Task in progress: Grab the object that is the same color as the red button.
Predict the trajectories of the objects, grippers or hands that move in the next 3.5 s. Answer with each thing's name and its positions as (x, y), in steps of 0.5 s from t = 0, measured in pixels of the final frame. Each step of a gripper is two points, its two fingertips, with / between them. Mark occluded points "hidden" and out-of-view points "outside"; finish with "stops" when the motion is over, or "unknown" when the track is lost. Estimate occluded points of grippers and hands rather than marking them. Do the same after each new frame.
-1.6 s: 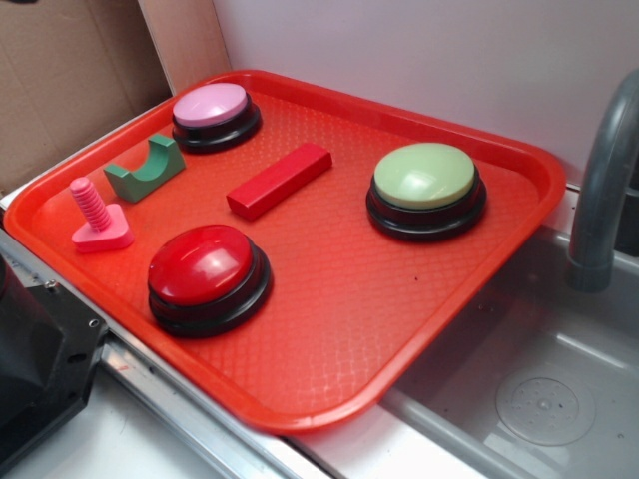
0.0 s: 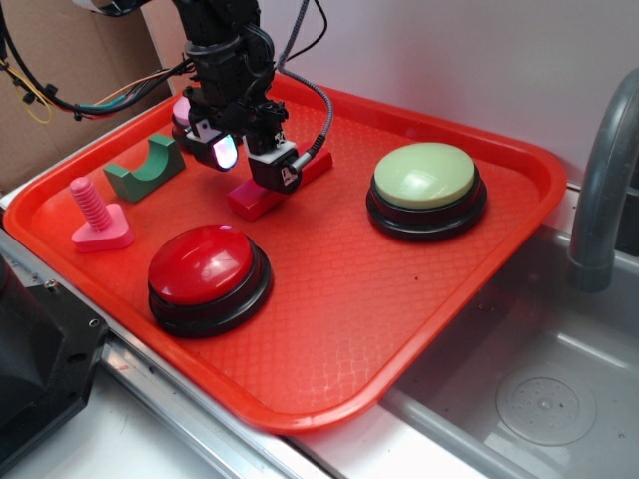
red rectangular block: (280, 181) (281, 184) (280, 183) (279, 182) (279, 182) (265, 163) (202, 68) (160, 8)
robot's right gripper: (232, 169)/(283, 186) (243, 185)/(284, 198) (258, 176)/(290, 190) (220, 116)/(271, 130) (258, 186)/(316, 201) (259, 196)/(300, 209) (194, 80)/(233, 90) (172, 11)/(213, 23)

